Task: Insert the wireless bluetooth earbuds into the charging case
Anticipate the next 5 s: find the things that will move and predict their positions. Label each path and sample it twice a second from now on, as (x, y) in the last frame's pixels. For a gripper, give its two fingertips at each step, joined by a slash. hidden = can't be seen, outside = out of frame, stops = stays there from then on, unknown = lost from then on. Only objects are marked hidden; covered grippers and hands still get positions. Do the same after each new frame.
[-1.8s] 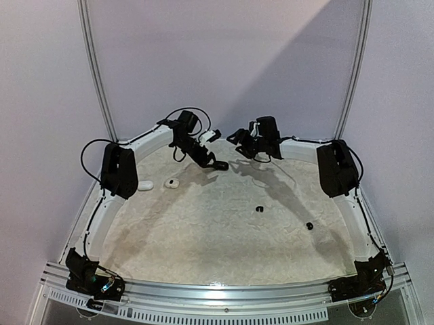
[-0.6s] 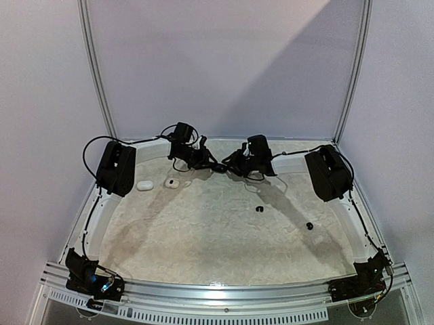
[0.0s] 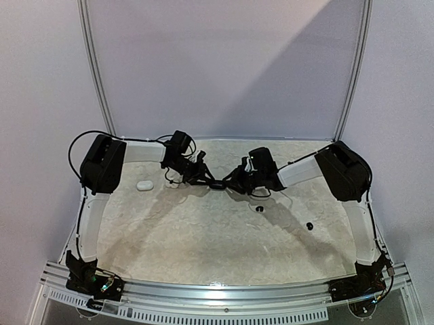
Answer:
black charging case: (217, 185) (216, 188) (214, 191) (213, 192) (212, 192) (207, 197) (207, 199) (206, 165) (195, 141) (184, 134) (179, 132)
robot's left gripper: (208, 183)/(213, 181) (203, 187)/(211, 183) (176, 163)/(190, 156) (173, 162)/(186, 156) (173, 162)/(185, 157) (173, 162)/(185, 157) (172, 159)/(183, 155) (161, 157)/(168, 154) (167, 142)/(170, 143) (172, 133)/(176, 131) (175, 131)/(176, 130)
robot's right gripper: (223, 182)/(227, 186) (227, 178)/(238, 183) (213, 182)/(218, 166) (218, 196)/(219, 186) (216, 198)/(217, 186) (210, 203)/(210, 192) (208, 204)/(209, 195) (210, 180)/(212, 170) (187, 141)/(191, 127) (182, 137)/(187, 123) (183, 139)/(187, 125)

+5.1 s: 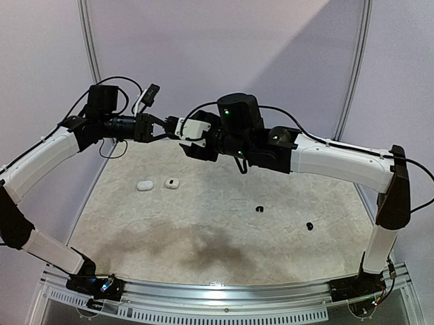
black charging case: (178, 131) (176, 143) (178, 148) (180, 151) (182, 146) (184, 144) stops
robot's left gripper: (175, 131)/(176, 131) (173, 142)/(173, 145) (175, 146)/(175, 150) (176, 147)/(176, 152) (173, 153)/(173, 168) (178, 142)/(177, 150) (179, 145)/(178, 152) (179, 148)/(179, 155) (179, 143)/(179, 149) stops
robot's right gripper: (182, 144)/(189, 121) (192, 154)/(199, 134) (185, 154)/(187, 145) (184, 153)/(185, 149) (189, 146)/(191, 141) stops

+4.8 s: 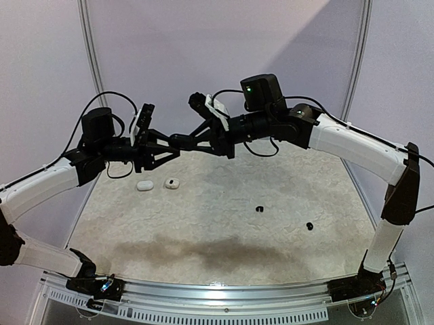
black charging case: (183, 142) (183, 142) (183, 143) (183, 148) (183, 153) (184, 156) (184, 157) (184, 160) (185, 171) (190, 185) (194, 189)
robot's left gripper: (180, 145)/(179, 153) (180, 146)/(179, 150) (180, 143)/(179, 149) (180, 145)/(179, 151) (181, 158)/(180, 165) (181, 159)/(181, 165) (182, 158)/(182, 163) (180, 160)/(181, 166) (181, 172)/(181, 180) (187, 186)/(186, 195) (191, 191)/(189, 199)
robot's right gripper: (188, 146)/(189, 140) (187, 146)/(189, 140) (187, 146)/(189, 140) (187, 148)/(190, 135) (186, 148)/(190, 136) (187, 148)/(191, 137) (207, 119)/(217, 114) (307, 208)/(317, 207) (316, 215)/(326, 215) (320, 218)/(327, 218) (316, 223)/(321, 223)

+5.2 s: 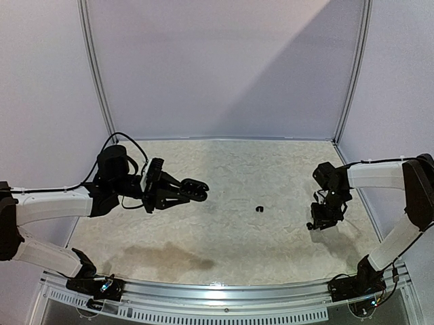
black earbud: (309, 226) (309, 226) (309, 226) (309, 225) (304, 225) (301, 227) (270, 200) (216, 188) (198, 193) stops
robot's right gripper: (315, 227)/(320, 227) (318, 223)/(322, 224) (312, 223)/(316, 223) (311, 224)/(316, 225) (302, 223)/(306, 223) (299, 224)/(300, 224) (286, 195)/(286, 195) (210, 182)/(210, 181) (204, 194)/(204, 193) stops

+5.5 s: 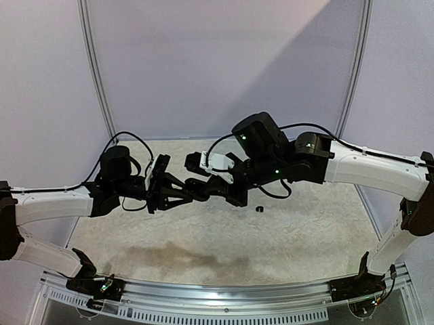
robot's right gripper: (204, 191)/(204, 190) (204, 195)/(205, 187) (205, 188)/(208, 175) (227, 129)/(238, 117) (197, 204)/(206, 176) (196, 194)/(207, 168) (200, 188)/(212, 164) (199, 181)/(212, 160) (234, 154)/(247, 148) (255, 199)/(264, 193) (259, 206)/(264, 202)

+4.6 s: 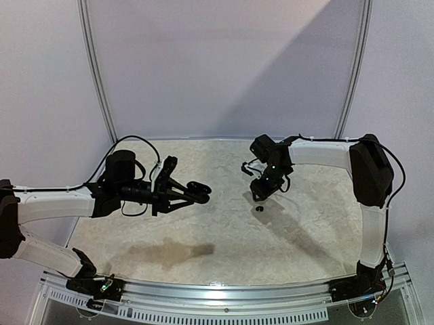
black earbud: (260, 209) (260, 209) (260, 211) (258, 209) (250, 182) (199, 170) (188, 188) (191, 193) stops
robot's right gripper: (255, 200)/(263, 194) (259, 206)/(264, 202) (260, 211)/(263, 208) (260, 212)/(260, 212) (253, 183)/(253, 183) (202, 158)/(202, 157) (189, 185)/(189, 185) (192, 191)/(192, 191) (191, 195)/(193, 189) (191, 193)/(194, 183) (204, 153)/(213, 144)

